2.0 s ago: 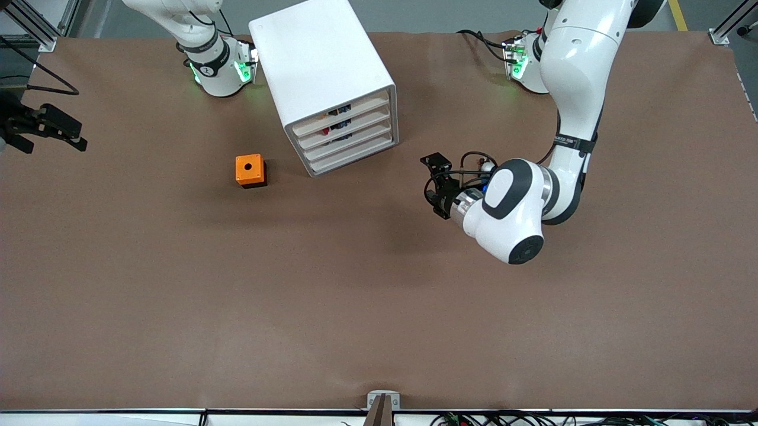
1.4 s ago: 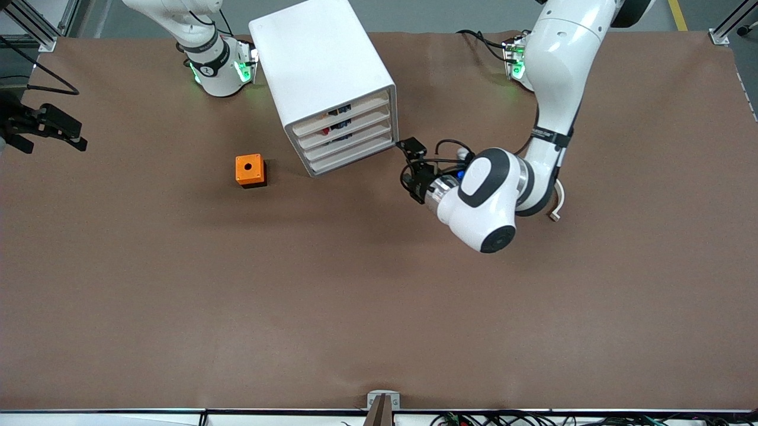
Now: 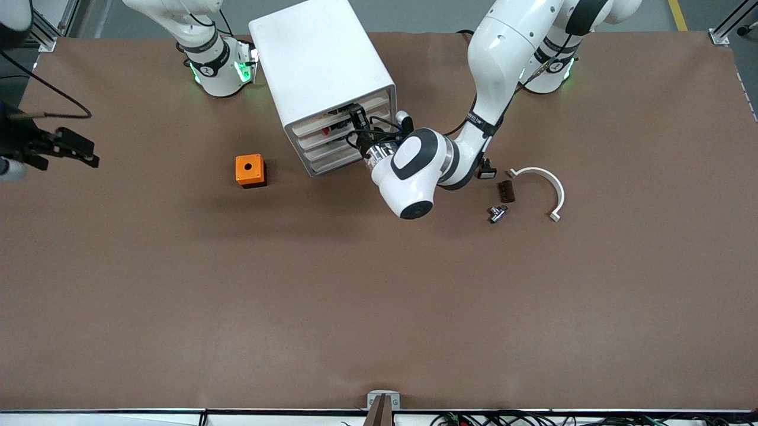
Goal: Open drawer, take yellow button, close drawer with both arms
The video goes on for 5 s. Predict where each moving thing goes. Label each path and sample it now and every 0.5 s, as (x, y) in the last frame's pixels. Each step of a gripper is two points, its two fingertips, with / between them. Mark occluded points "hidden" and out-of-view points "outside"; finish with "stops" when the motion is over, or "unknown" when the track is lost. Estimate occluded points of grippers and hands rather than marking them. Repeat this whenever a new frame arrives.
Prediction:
white cabinet drawer: (328, 80) (330, 85) (342, 116) (347, 129) (347, 129) (347, 129) (347, 129) (347, 129) (347, 129) (337, 104) (331, 88)
yellow push button: (338, 110) (339, 113) (350, 136) (352, 150) (352, 150) (352, 150) (352, 150) hidden (204, 221) (168, 252) (153, 267)
robot's left gripper: (351, 113)/(348, 104) (351, 112)/(349, 108) (371, 149)/(370, 145) (381, 170)/(377, 154) (416, 207)/(410, 179) (436, 217)/(436, 184) (440, 213)/(451, 177) (424, 210)/(448, 182) (376, 182)/(407, 165) (348, 150)/(379, 138) (340, 127)/(370, 114)
robot's right gripper: (49, 167)/(96, 164) (65, 186)/(106, 190) (194, 168)/(228, 188) (283, 137)/(310, 164) (335, 125)/(357, 153) (347, 128)/(367, 156) (350, 134)/(364, 155) (347, 143)/(357, 155) (243, 183)/(258, 192) (154, 245)/(170, 249) (146, 259)/(161, 261)

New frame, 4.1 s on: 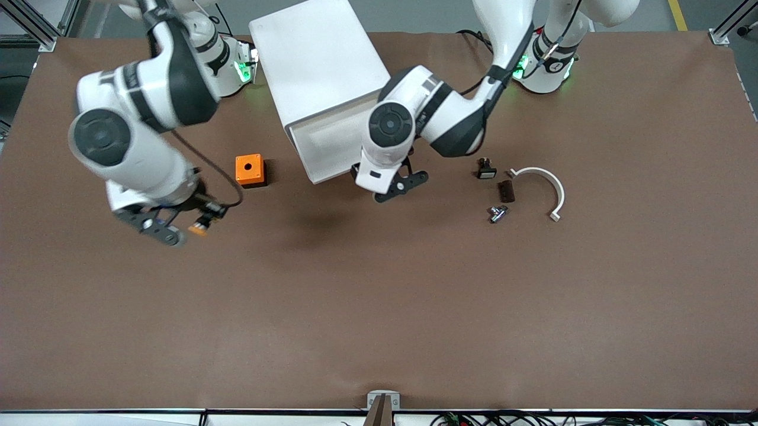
white cabinet drawer: (347, 129) (333, 93) (330, 85) stops
yellow push button: (204, 221) (154, 264) (152, 268) stops
robot's left gripper: (365, 174)/(396, 159) (344, 138)/(375, 126) (341, 127)/(371, 114) (394, 186)/(422, 165) (514, 223)/(544, 198) (600, 201)/(640, 183) (655, 159)/(701, 152) (632, 126)/(683, 120) (630, 116)/(681, 111) stops
robot's right gripper: (205, 205)/(220, 213) (151, 251)/(166, 255) (143, 262)/(158, 263) (133, 262)/(159, 264) (94, 235)/(130, 238) (39, 197)/(83, 202) (26, 194)/(73, 199) (30, 178)/(77, 182) (28, 143)/(77, 147) (27, 129)/(77, 132) (21, 125)/(71, 126)

